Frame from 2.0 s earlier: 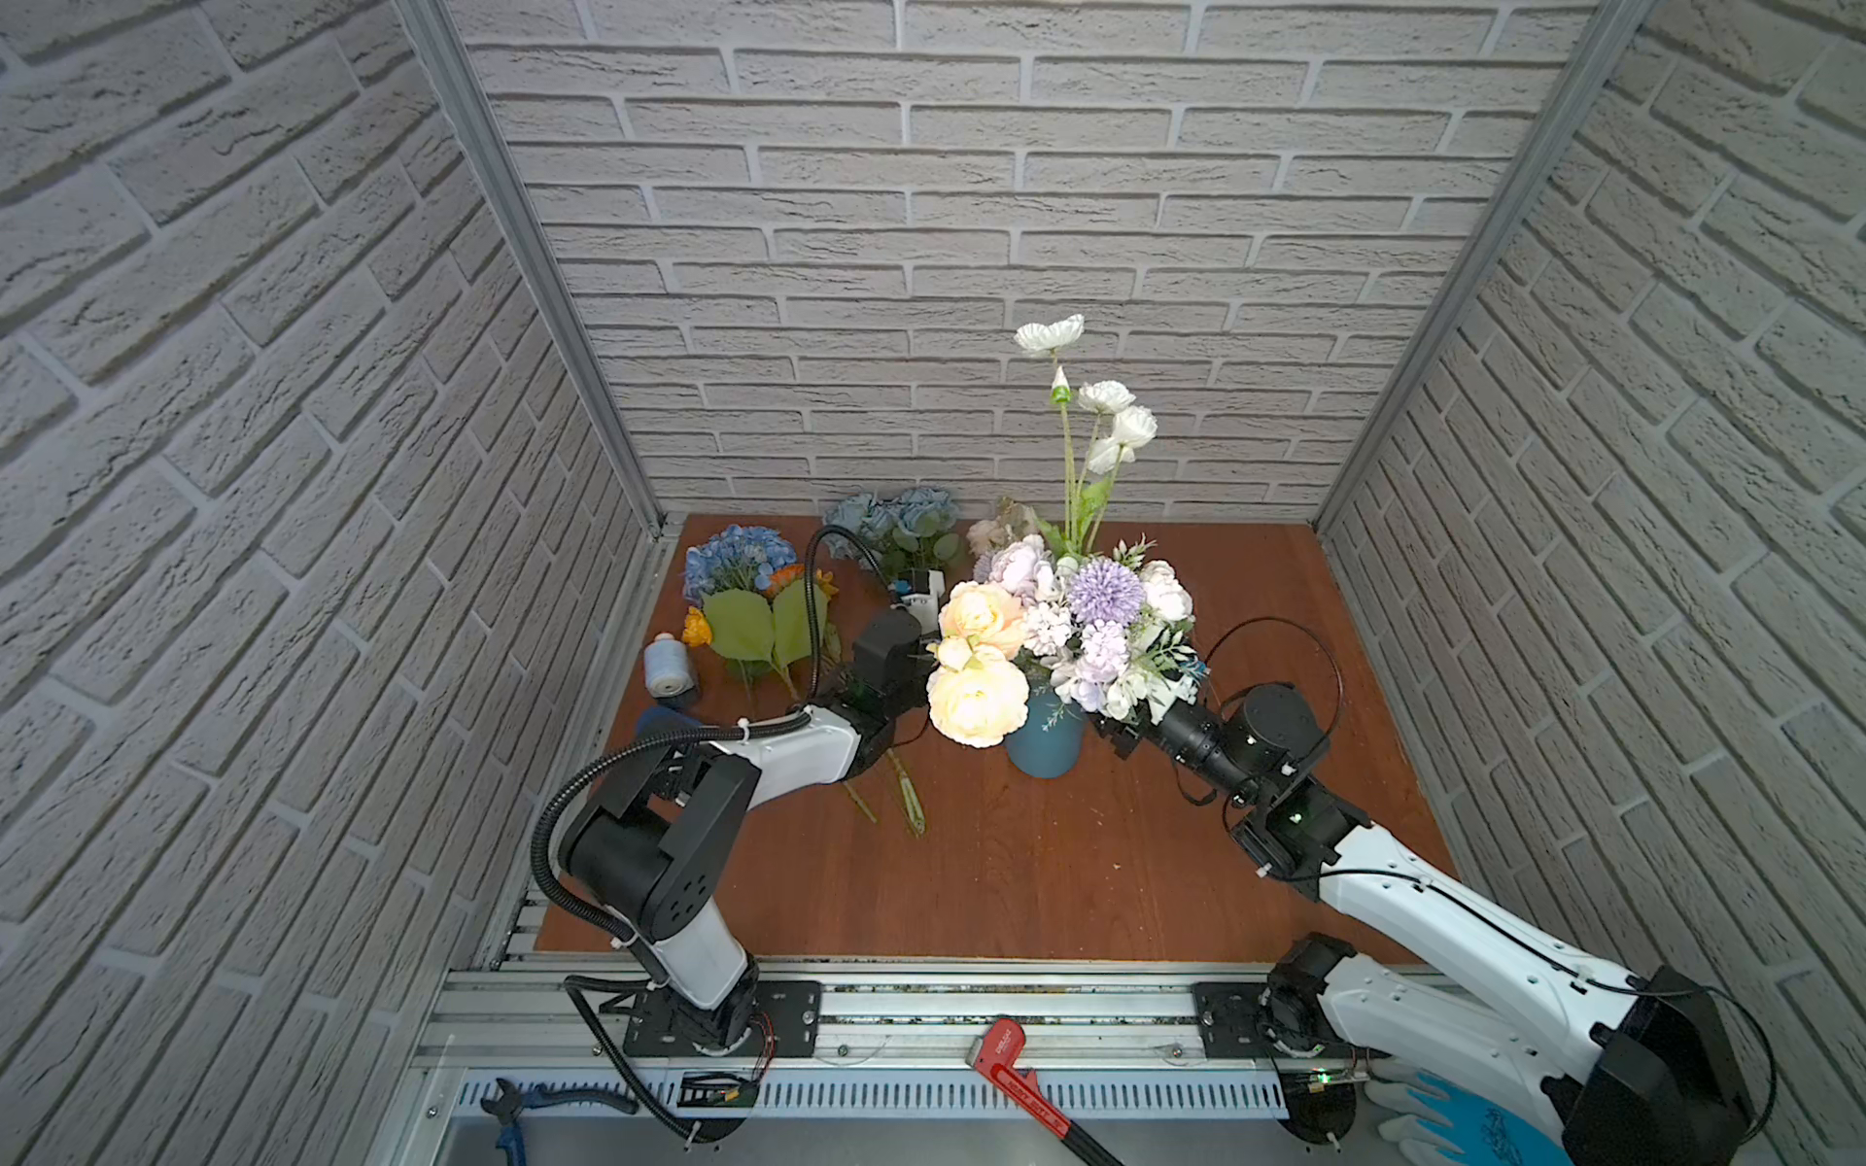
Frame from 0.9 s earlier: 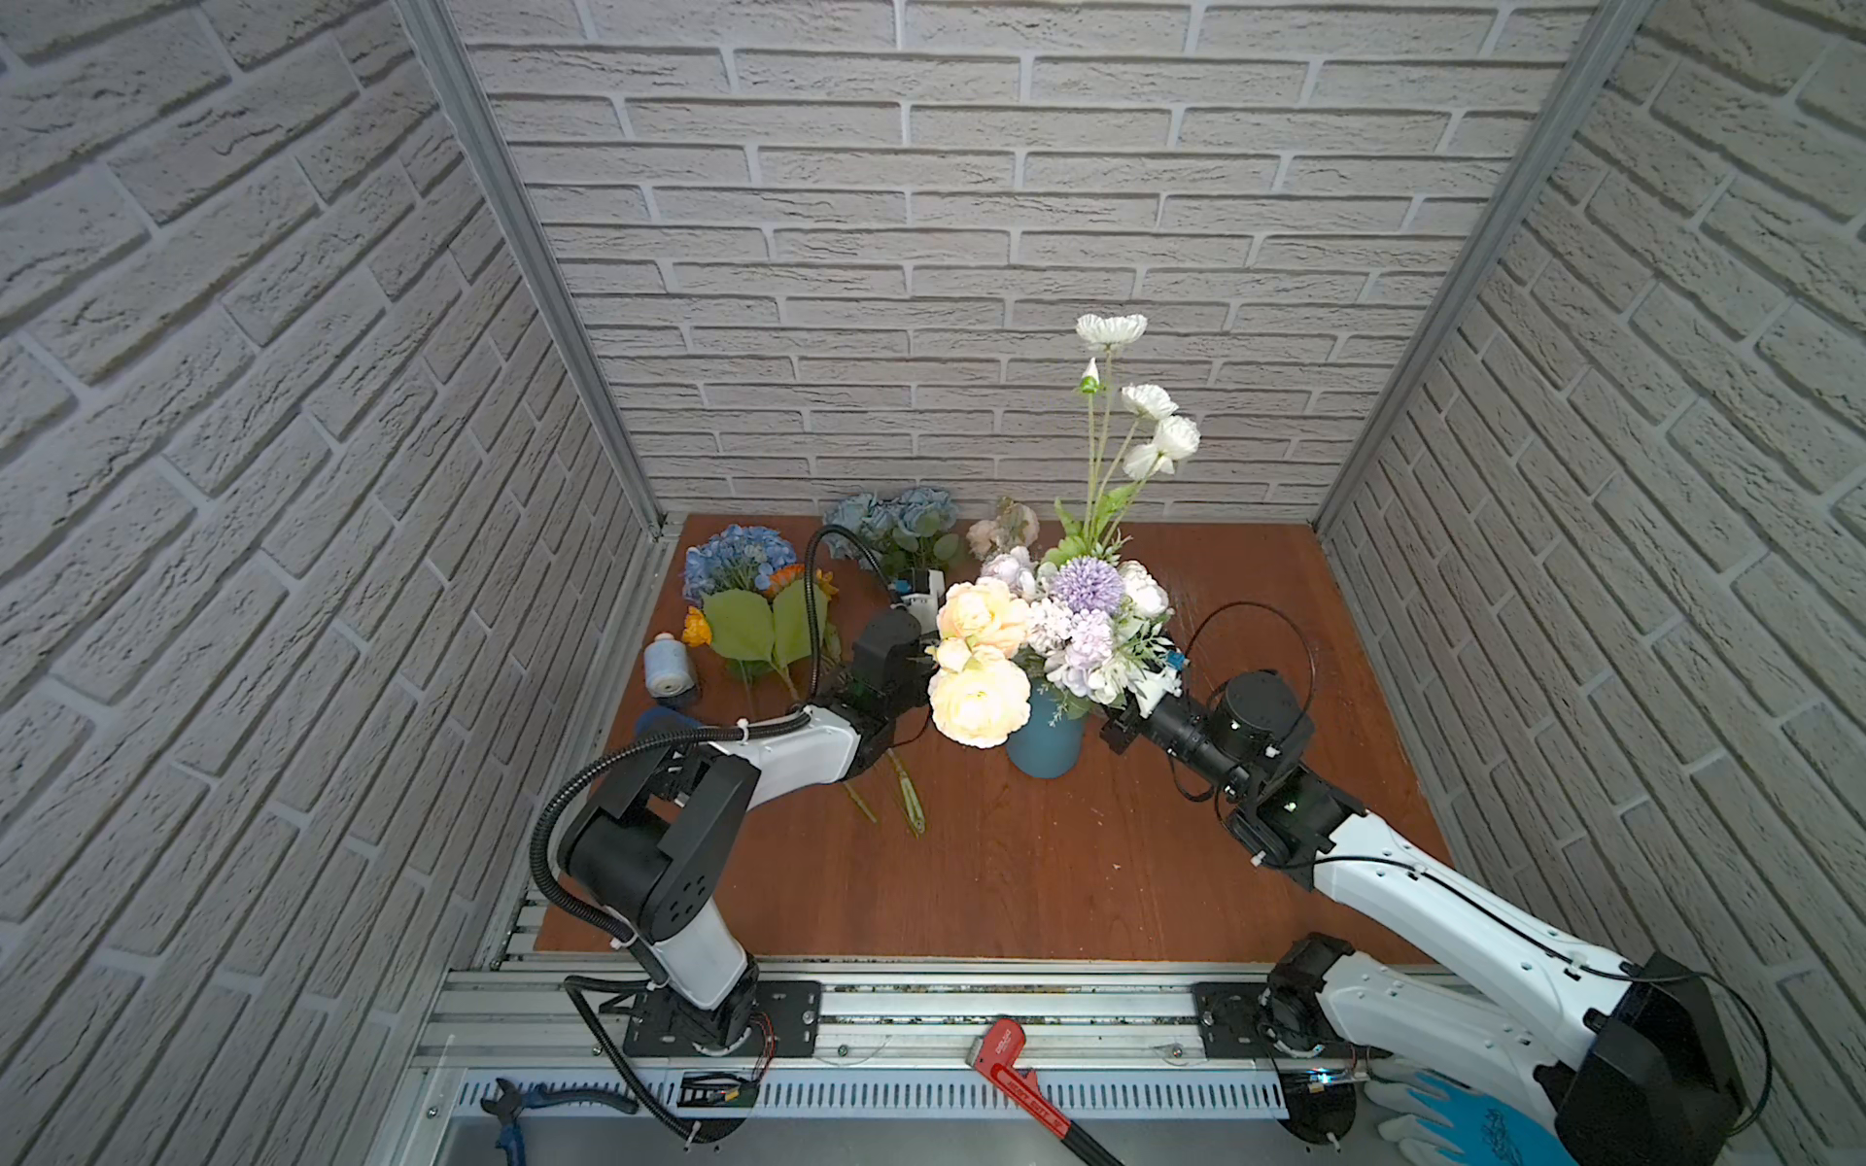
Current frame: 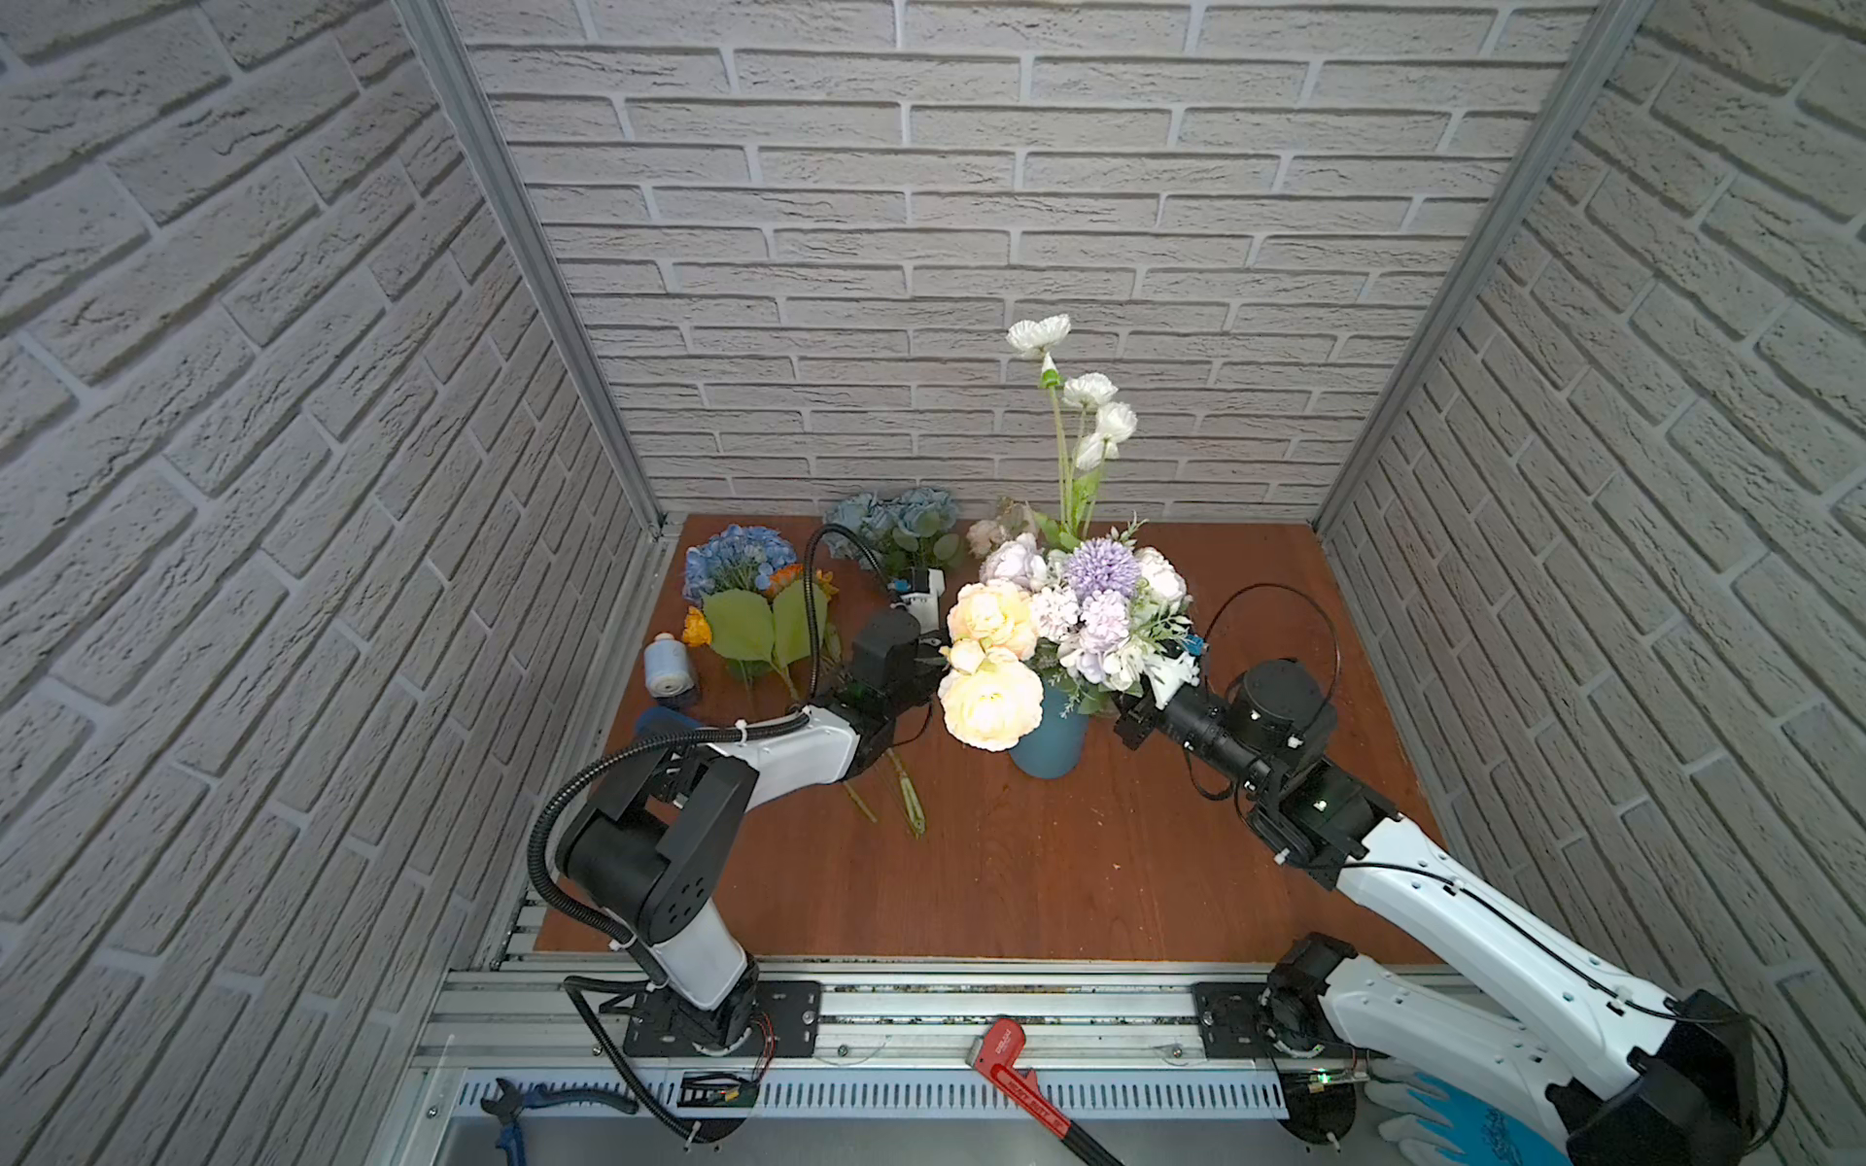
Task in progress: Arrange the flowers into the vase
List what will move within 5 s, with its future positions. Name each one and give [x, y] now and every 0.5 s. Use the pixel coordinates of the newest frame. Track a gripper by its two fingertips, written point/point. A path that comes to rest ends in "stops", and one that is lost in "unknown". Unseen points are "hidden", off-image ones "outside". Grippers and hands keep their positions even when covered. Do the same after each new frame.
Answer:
tall white flower stem: [1076, 458] [1038, 461] [1034, 461] [1020, 464] [1009, 466] [1020, 463] [1018, 463] [1031, 457] [1047, 450] stops
robot's right gripper: [1079, 646]/[1082, 643] [1078, 625]/[1080, 623] [1072, 628]/[1074, 626] [1077, 657]/[1078, 656] [1069, 664]/[1070, 663] [1070, 687]/[1091, 669] [1061, 668]/[1080, 652] [1070, 666]/[1071, 666] [1061, 676]/[1063, 673] [1073, 738]/[1111, 701] [1095, 799]/[1144, 769]

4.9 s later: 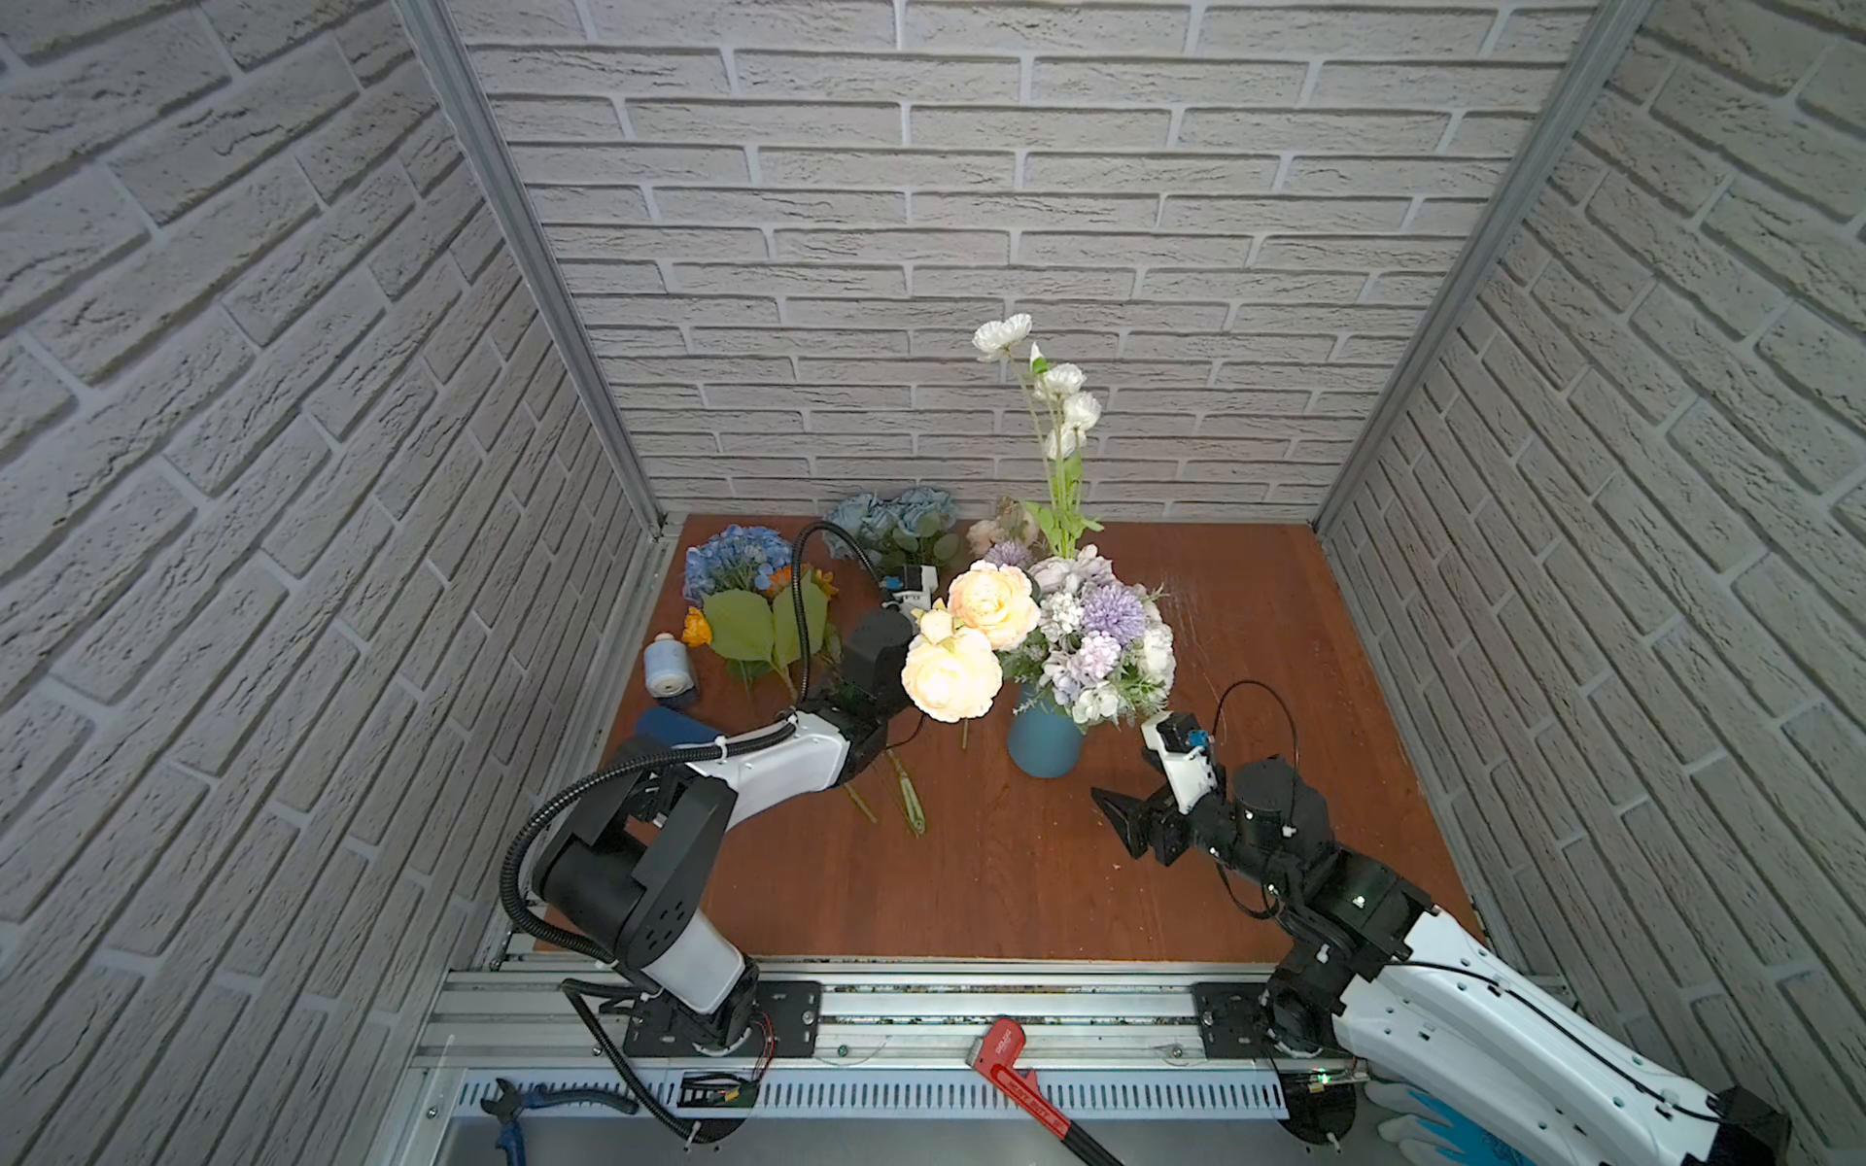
teal vase: [1050, 717] [1050, 717] [1050, 717] [1047, 717] [1049, 715] [1057, 722] [1079, 724] [1122, 695] [1188, 610] [1234, 544] [1226, 537]
tall white flower stem: [1050, 449] [1044, 449] [1039, 449] [1026, 451] [1019, 452] [1010, 458] [997, 441] [1002, 385] [1093, 259] [1234, 199] [1267, 233]
peach peony stem: [974, 641] [971, 638] [973, 638] [971, 638] [978, 641] [985, 649] [974, 634] [960, 598] [1007, 464] [1120, 354] [1167, 354]
lilac and white bouquet: [1093, 638] [1093, 638] [1096, 636] [1092, 631] [1095, 630] [1098, 632] [1108, 619] [1138, 578] [1205, 471] [1277, 409] [1280, 422]
robot's left gripper: [964, 632]/[1012, 624] [953, 633]/[1002, 622] [956, 647]/[1005, 637] [972, 650]/[1021, 642] [981, 654]/[1030, 647] [970, 645]/[1020, 638] [934, 635]/[986, 625] [932, 634]/[984, 623] [917, 633]/[970, 621] stops
robot's right gripper: [1093, 791]/[1139, 756] [1061, 760]/[1118, 727] [1041, 711]/[1097, 675] [1024, 686]/[1080, 651] [1027, 677]/[1075, 649] [1026, 681]/[1073, 651] [1037, 692]/[1084, 657] [1073, 664]/[1127, 623] [1158, 534]/[1230, 505] [1227, 465]/[1299, 452] [1203, 487]/[1259, 484]

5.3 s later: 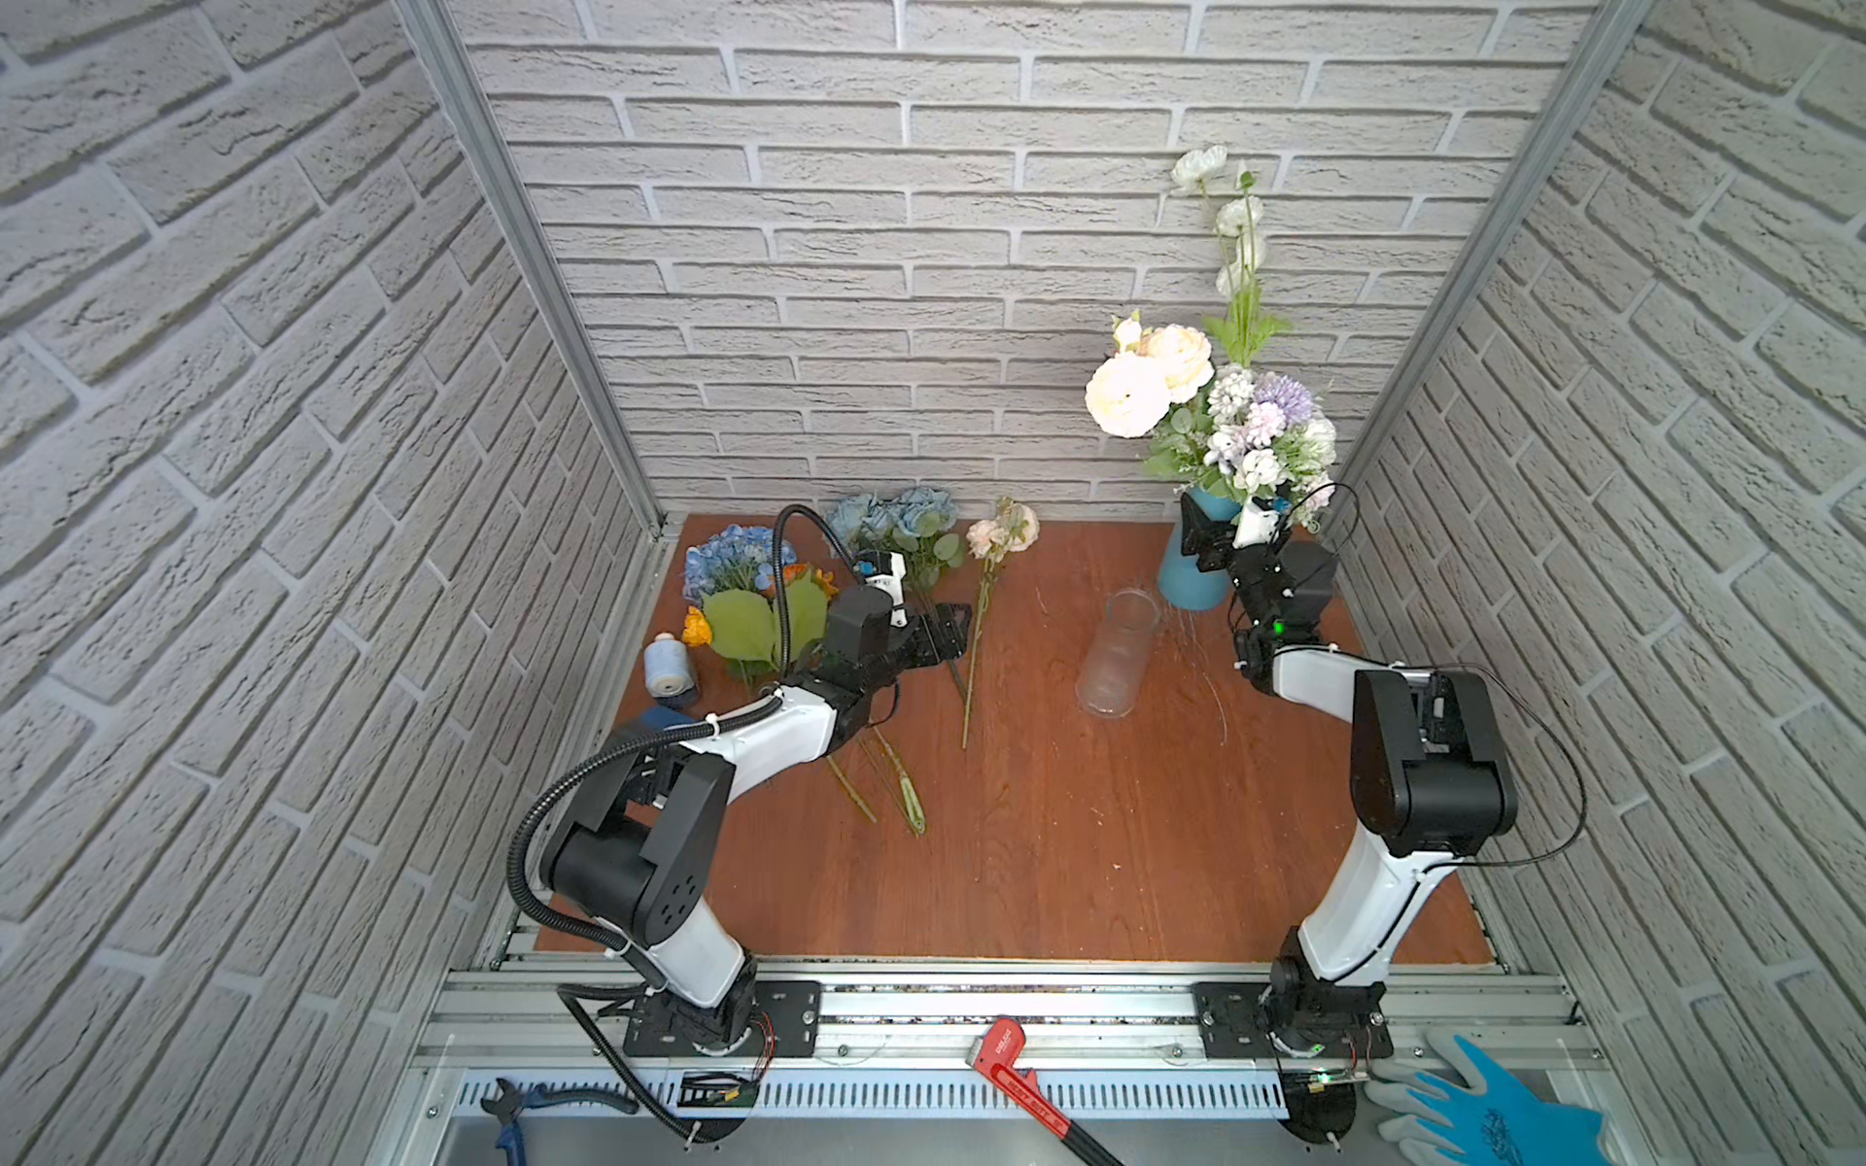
tall white flower stem: [1230, 268] [1180, 291] [1165, 323] [1173, 318] [1197, 319] [1222, 321] stops
peach peony stem: [1152, 382] [1109, 422] [1092, 429] [1097, 416] [1114, 415] [1131, 414] stops
lilac and white bouquet: [1251, 440] [1218, 459] [1203, 470] [1206, 466] [1218, 472] [1230, 478] stops
robot's left gripper: [918, 623]/[970, 609] [925, 626]/[975, 613] [924, 631]/[975, 617] [924, 629]/[976, 615] [932, 625]/[983, 611] [940, 619]/[991, 606] [933, 619]/[982, 605] [926, 624]/[975, 610] [889, 624]/[938, 605] [825, 642]/[876, 617] [838, 655]/[883, 633]
robot's right gripper: [1185, 492]/[1240, 484] [1164, 506]/[1218, 494] [1155, 518]/[1206, 507] [1163, 519]/[1215, 512] [1173, 525]/[1225, 523] [1174, 523]/[1236, 520] [1176, 580]/[1235, 580] [1142, 619]/[1201, 606] [1087, 647]/[1144, 630] [1077, 627]/[1132, 610] [1067, 625]/[1107, 609]

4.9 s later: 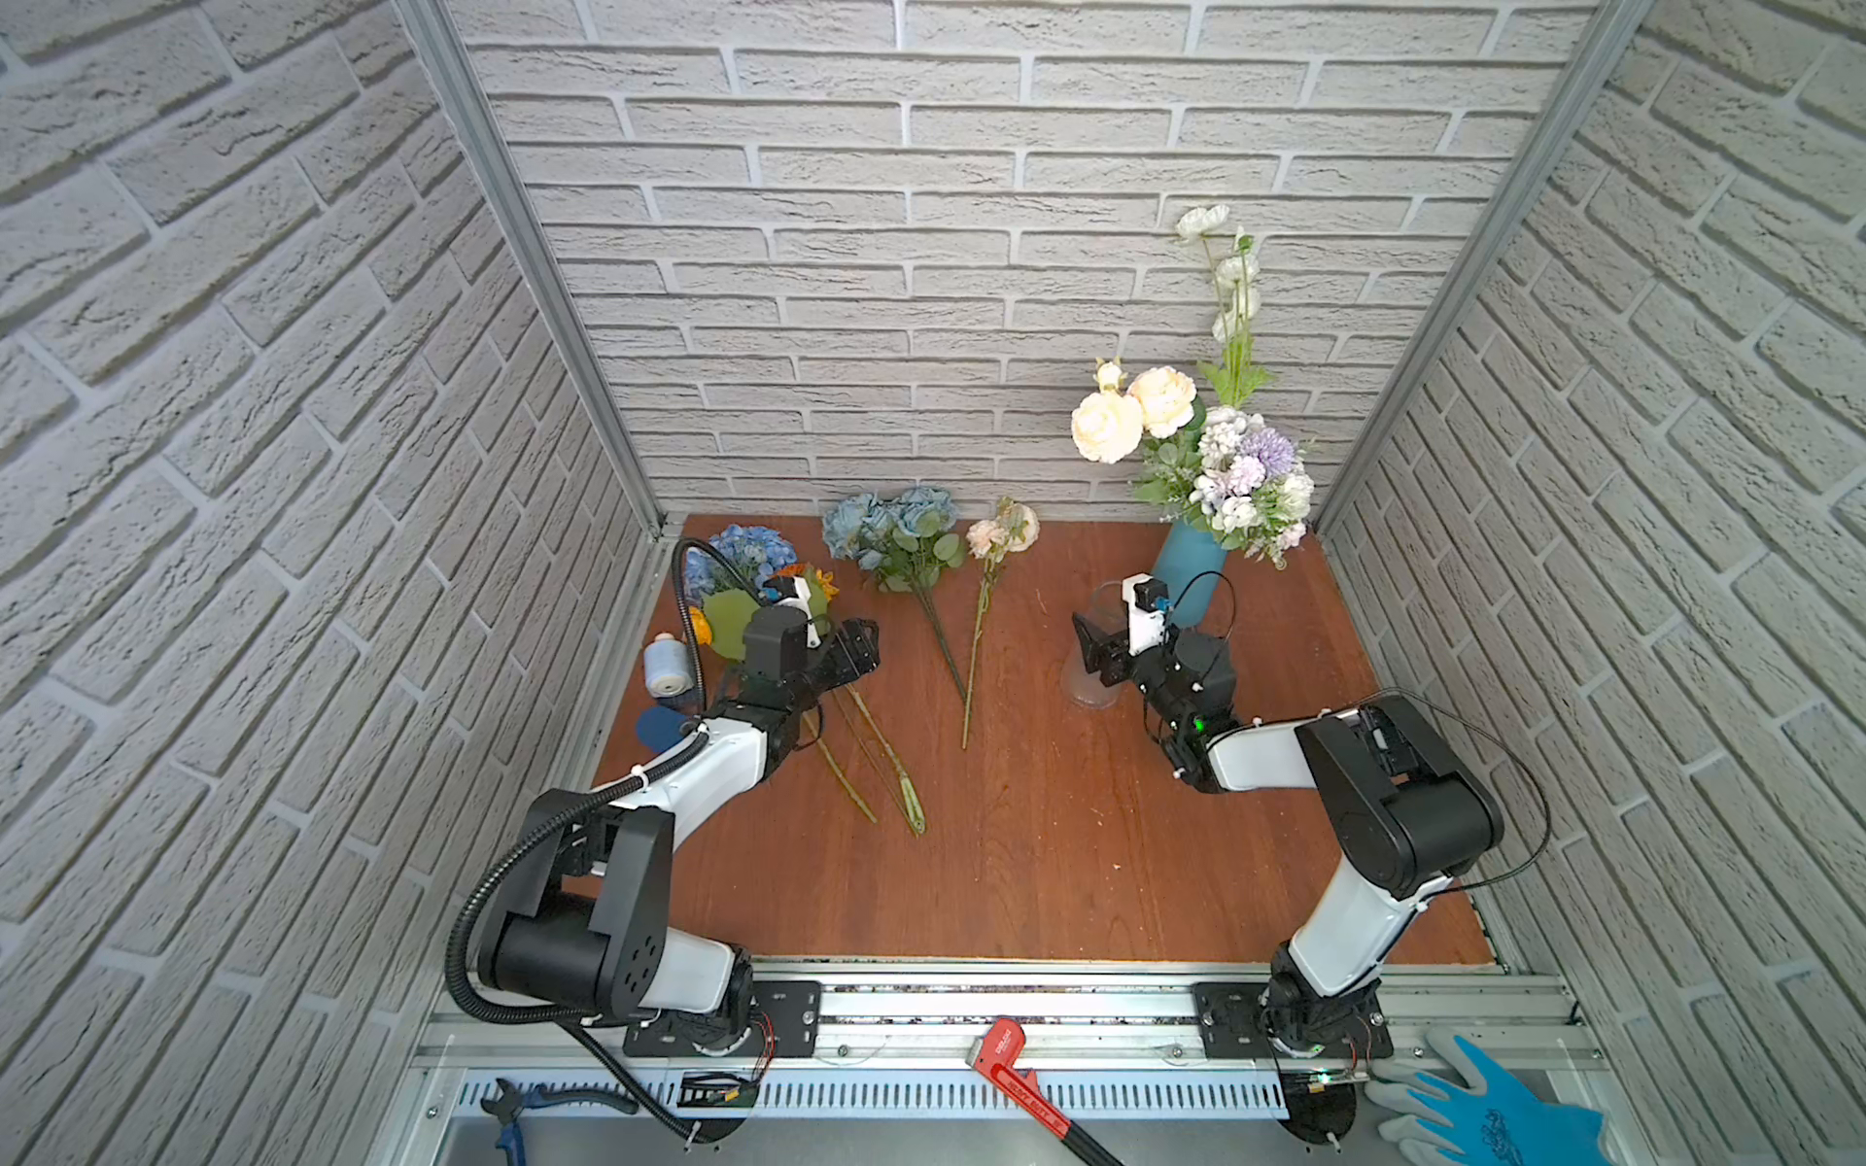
clear glass vase: [1105, 644] [1047, 688] stops
dusty blue rose bouquet: [904, 560] [904, 560] [904, 560] [916, 558] [921, 559] [895, 528] [915, 426] [1012, 391] [1040, 378] [1050, 376] [1076, 385]
robot's left gripper: [831, 649]/[877, 626] [893, 644]/[938, 626] [918, 664]/[955, 649] [940, 654]/[956, 646] [941, 649]/[945, 647] [910, 617]/[914, 615] [912, 562]/[916, 561] [971, 561]/[975, 562] [998, 569]/[1001, 571] [998, 566]/[1011, 575] [872, 584]/[930, 578]
robot's right gripper: [1075, 616]/[1116, 601] [1012, 674]/[1049, 646] [1001, 688]/[1052, 647] [1030, 663]/[1089, 627] [1053, 659]/[1118, 634] [1055, 632]/[1119, 609] [1024, 574]/[1067, 557] [980, 546]/[1005, 534] [980, 539]/[992, 533] [983, 538]/[985, 537] [1024, 542]/[1028, 540]

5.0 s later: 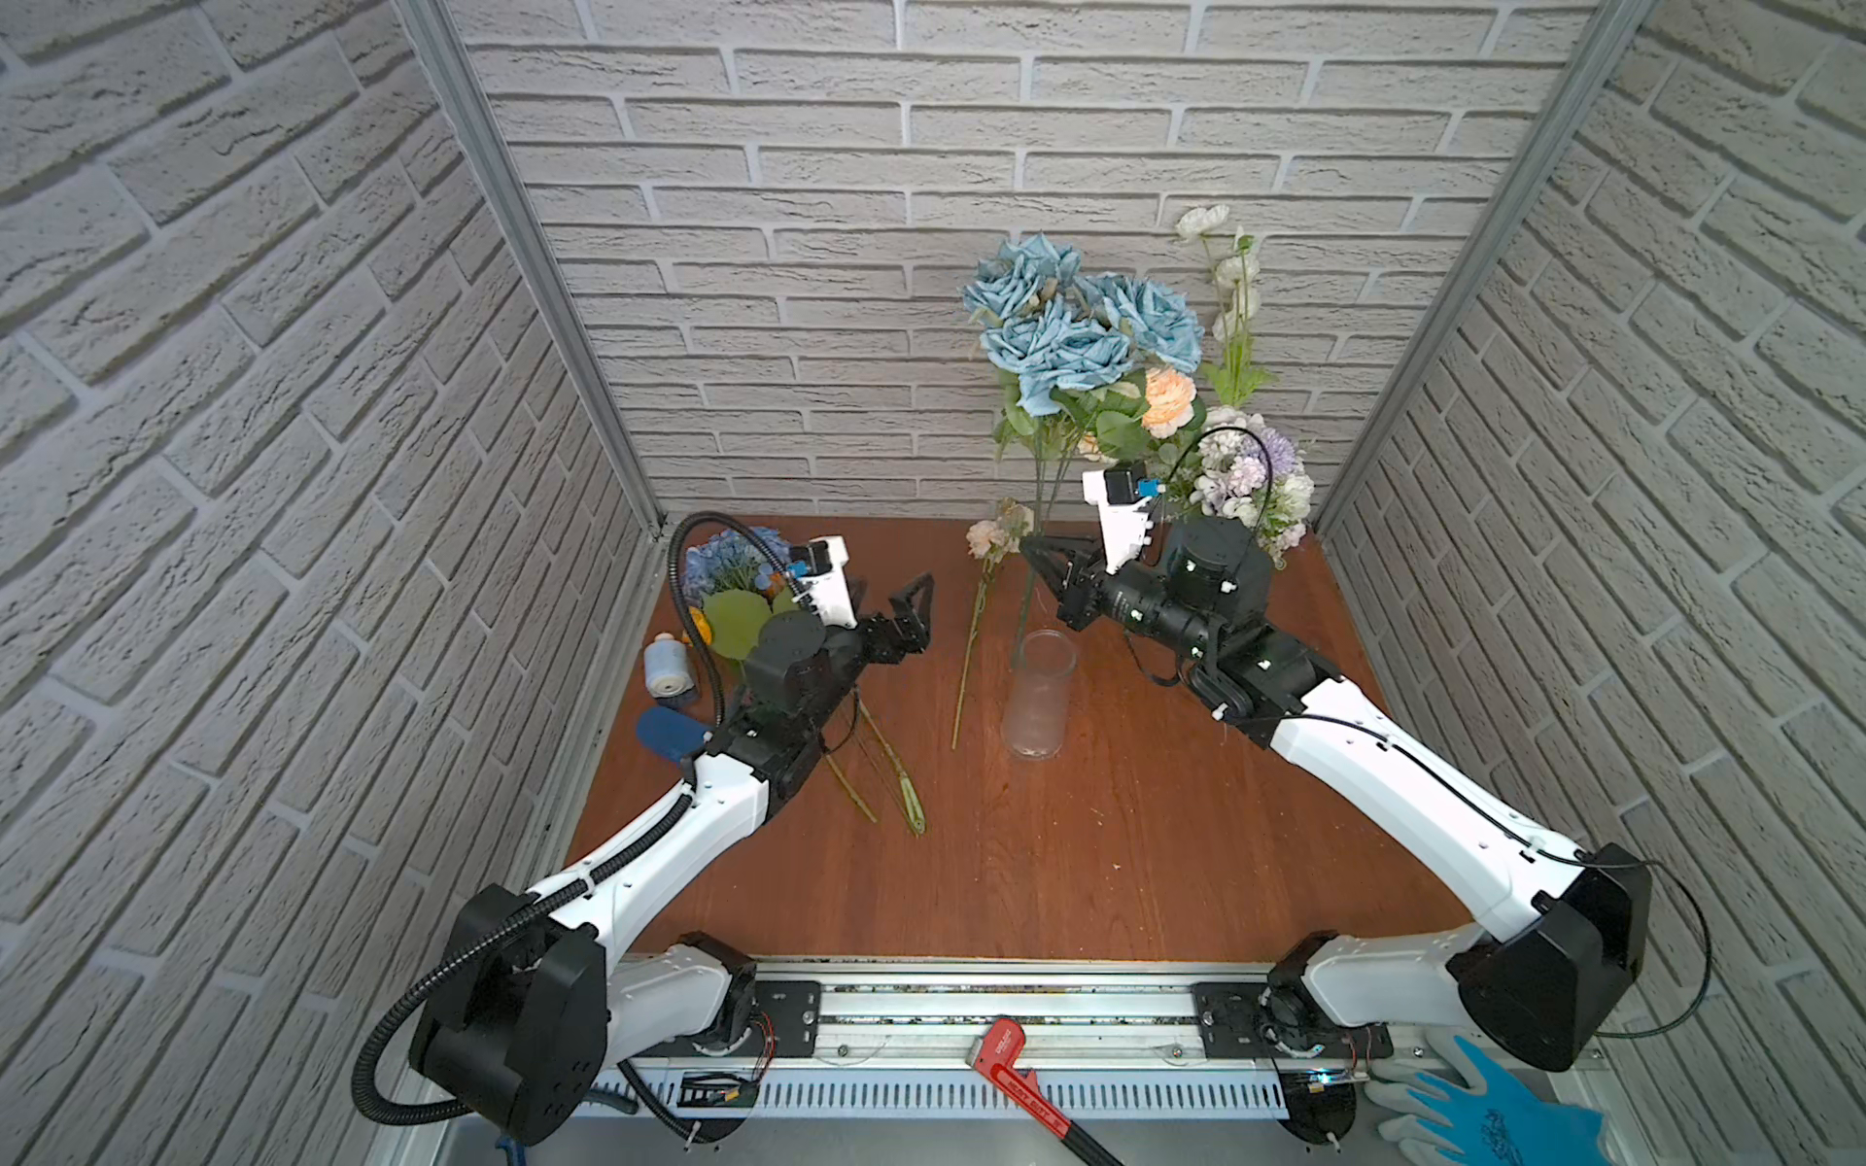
dusty blue rose bouquet: [1076, 385] [1085, 402] [1043, 485] [1035, 533] [1023, 568] [1021, 581] stops
pale pink flower stem: [988, 592] [988, 592] [988, 592] [988, 592] [988, 592] [988, 592] [988, 592] [988, 592] [972, 587] [932, 574] [866, 464]
robot's left gripper: [872, 584]/[930, 578] [851, 624]/[903, 602] [857, 626]/[908, 603] [862, 630]/[911, 606] [876, 625]/[926, 605] [929, 647]/[968, 639] [961, 667]/[987, 663] [969, 661]/[985, 659] [973, 658]/[973, 658] [932, 650]/[934, 650] [868, 581]/[869, 580]
robot's right gripper: [1024, 542]/[1028, 540] [1050, 550]/[1054, 548] [1037, 604]/[1041, 602] [1033, 635]/[1045, 629] [1032, 650]/[1060, 634] [1074, 658]/[1115, 638] [1093, 662]/[1162, 647] [1094, 661]/[1164, 647] [1098, 658]/[1167, 644] [1097, 651]/[1166, 639] [1085, 620]/[1152, 603]

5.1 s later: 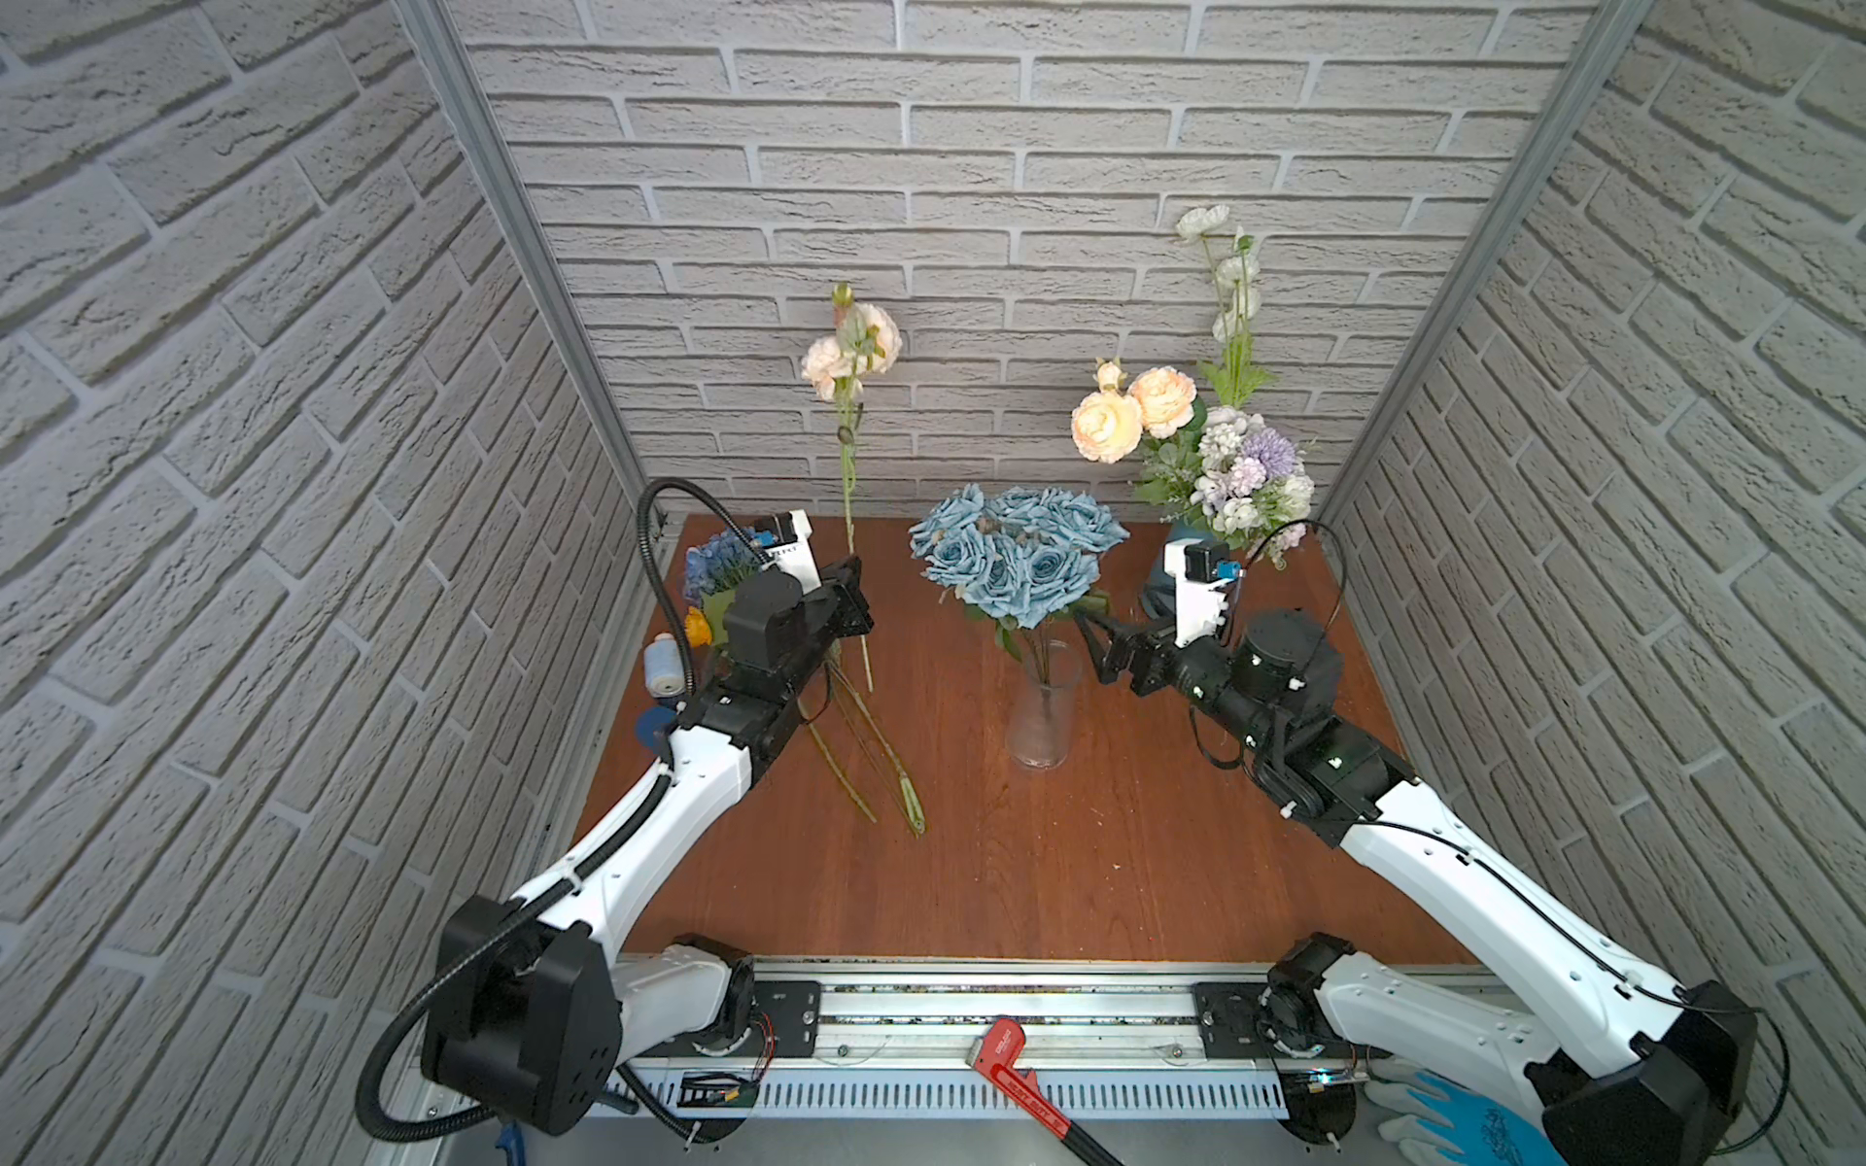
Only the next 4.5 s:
pale pink flower stem: [851, 437] [948, 373] [1072, 399] [1102, 408] [1133, 426] [1184, 455] [1131, 440] [1140, 434] [1121, 490] [1112, 547]
robot's left gripper: [858, 562]/[859, 561] [916, 551]/[918, 552] [994, 584]/[995, 585] [1003, 588]/[1005, 589] [920, 559]/[988, 589] [829, 610]/[886, 589] [847, 624]/[899, 600] [858, 629]/[909, 606] stops
robot's right gripper: [1078, 609]/[1140, 588] [1024, 563]/[1059, 527] [1002, 540]/[1025, 507] [1005, 523]/[1006, 521] [1030, 547]/[1032, 545] [1104, 565]/[1106, 563] [1073, 542]/[1075, 540] [1074, 530]/[1077, 528] [1061, 588]/[1064, 585] [1072, 623]/[1075, 621]

